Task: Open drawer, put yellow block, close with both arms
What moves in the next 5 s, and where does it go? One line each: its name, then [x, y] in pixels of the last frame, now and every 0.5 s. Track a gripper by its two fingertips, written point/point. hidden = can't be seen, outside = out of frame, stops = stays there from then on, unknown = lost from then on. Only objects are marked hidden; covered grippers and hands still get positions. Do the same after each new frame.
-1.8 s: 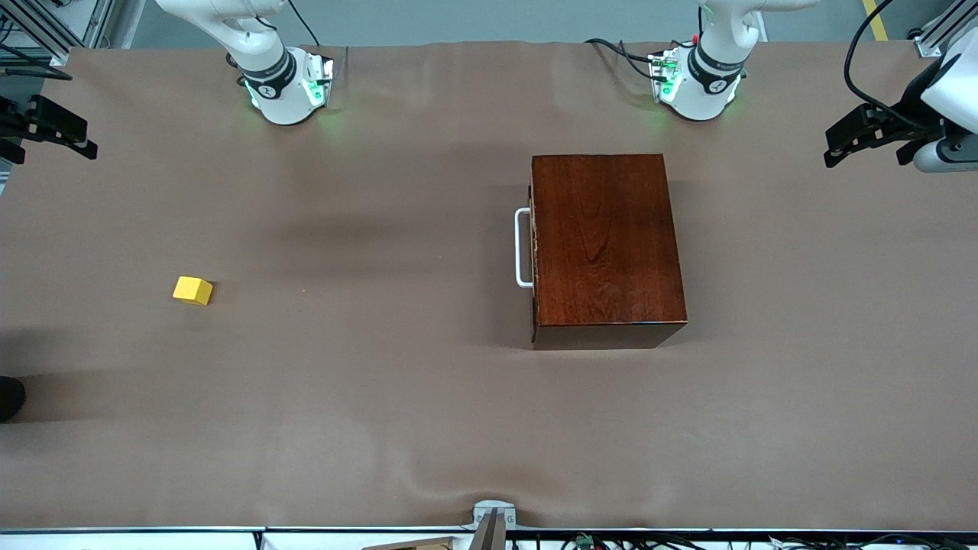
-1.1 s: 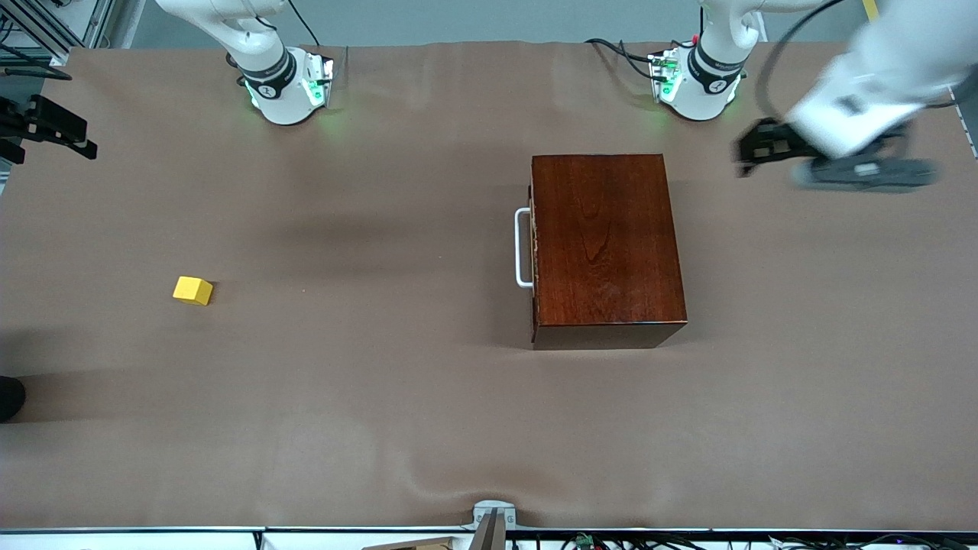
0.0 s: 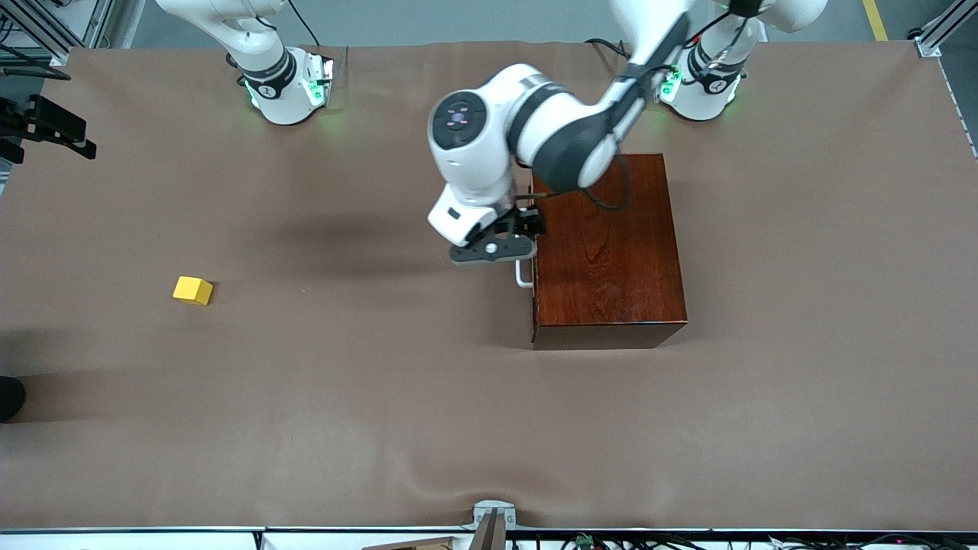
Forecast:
wooden drawer with white handle: [590, 249] [590, 249] [590, 249] [589, 249] [583, 249] [575, 250] [566, 250] [555, 251] [547, 251] [539, 251] [531, 251]
robot's left gripper: [480, 245]/[527, 240] [477, 251]/[520, 245] [478, 251]/[519, 246] [478, 251]/[519, 246] [465, 252]/[506, 247] [454, 258]/[495, 251] [449, 260]/[490, 252] [438, 260]/[480, 252] [429, 259]/[471, 252] [426, 260]/[468, 253] [410, 258]/[452, 252]

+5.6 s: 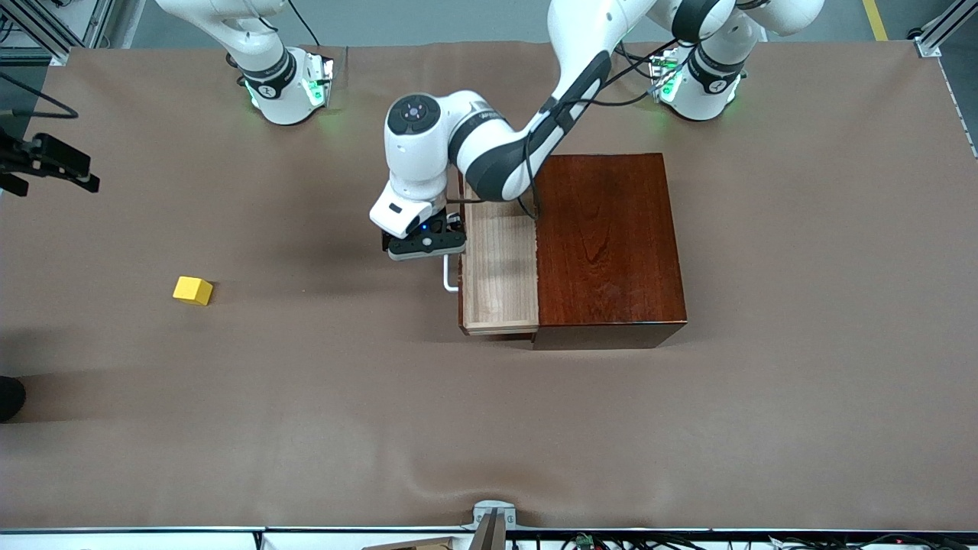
robot's left gripper: [402, 256]/[446, 250] [433, 237]/[486, 224] [618, 231]/[678, 208] [747, 222]/[812, 203] [809, 210]/[875, 197] [807, 174]/[874, 169] [809, 164]/[877, 161] [829, 163]/[898, 162] stops
robot's right gripper: [29, 190]/[95, 186] [59, 224]/[120, 222] [76, 261]/[130, 261] [98, 291]/[148, 292] [125, 298]/[170, 301] [145, 301]/[187, 305] [150, 301]/[190, 302] [164, 297]/[202, 299] [173, 296]/[196, 296] [174, 293]/[196, 292] [175, 288]/[198, 287]

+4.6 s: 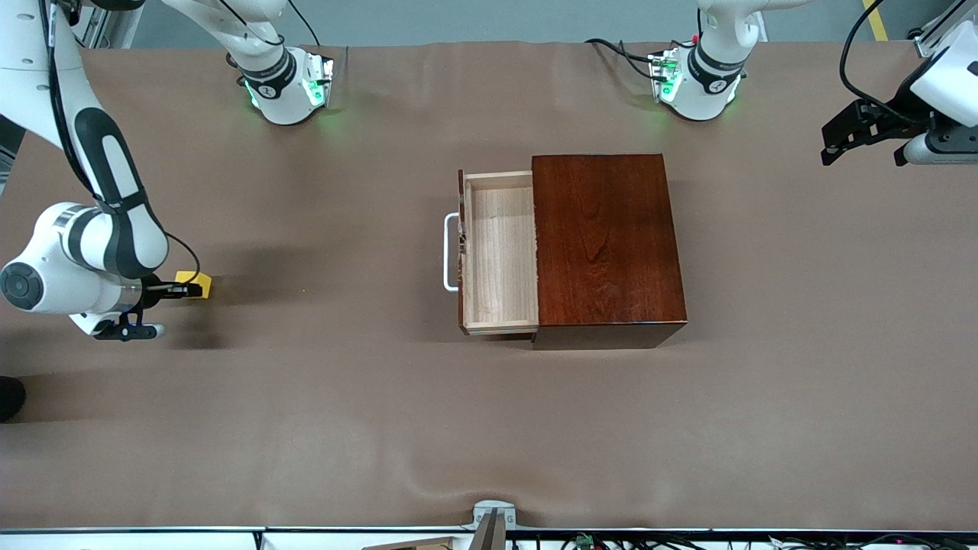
yellow block: [193, 284] [200, 276] [224, 265] [267, 250] [310, 235] [357, 218] [396, 213] [427, 222] [461, 237] [479, 235] [495, 234]
robot's right gripper: [174, 291]/[197, 290] [178, 285]/[200, 285] [199, 274]/[222, 277] [235, 254]/[259, 263] [291, 235]/[315, 250] [342, 215]/[363, 235] [374, 198]/[389, 224] [413, 210]/[420, 238] [450, 226]/[452, 253] [467, 223]/[470, 250] [483, 224]/[486, 249]

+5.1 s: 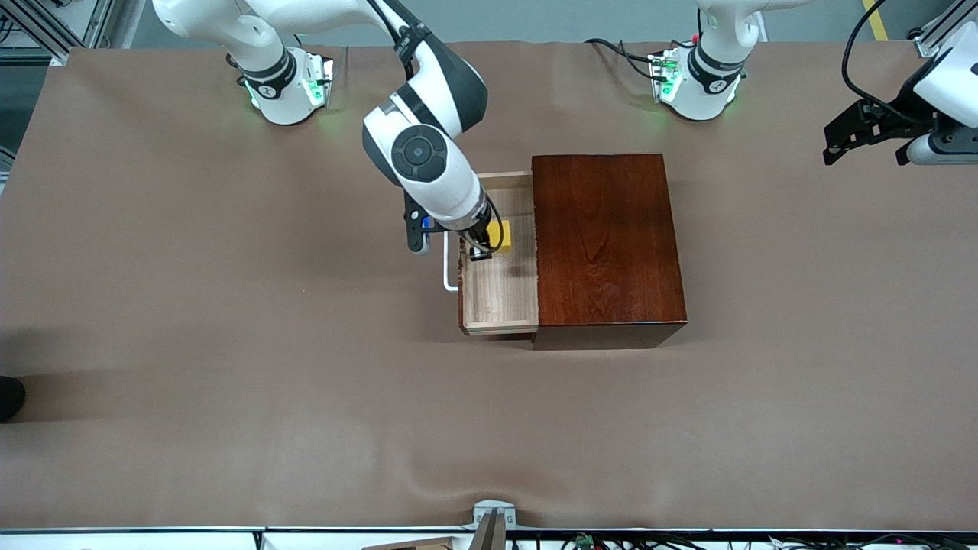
robot's left gripper: [829, 160]/[896, 160] [828, 161]/[895, 160] [827, 160]/[895, 160] [825, 160]/[892, 160] [799, 163]/[867, 165] [701, 172]/[764, 168] [555, 197]/[610, 184] [435, 232]/[476, 207] [393, 245]/[423, 218] [404, 267]/[426, 238] [420, 270]/[439, 239]
robot's right gripper: [485, 224]/[488, 250] [492, 224]/[496, 248] [493, 223]/[497, 247] [480, 216]/[486, 258] [456, 222]/[459, 269] [402, 231]/[413, 281] [327, 247]/[345, 297] [271, 251]/[300, 295] [211, 241]/[249, 277] [144, 224]/[191, 249] [86, 187]/[146, 199]

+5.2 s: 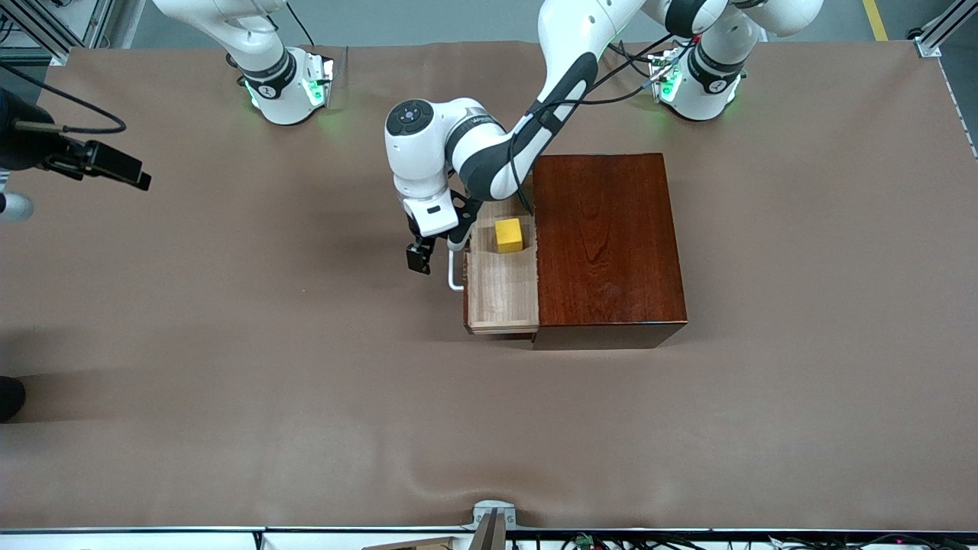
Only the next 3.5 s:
yellow block: [509, 234] [544, 234] hidden hidden hidden hidden hidden hidden
wooden drawer with white handle: [527, 252] [561, 251] [582, 249] stops
robot's left gripper: [426, 271]/[444, 238] [466, 290]/[479, 253] [490, 292]/[500, 254] [505, 294]/[513, 254] [485, 285]/[498, 246] [548, 260]/[575, 214] [708, 245]/[760, 211] [819, 219]/[884, 205]
robot's right gripper: [86, 174]/[147, 183] [71, 162]/[133, 161] [45, 159]/[111, 158] [39, 159]/[108, 158] stops

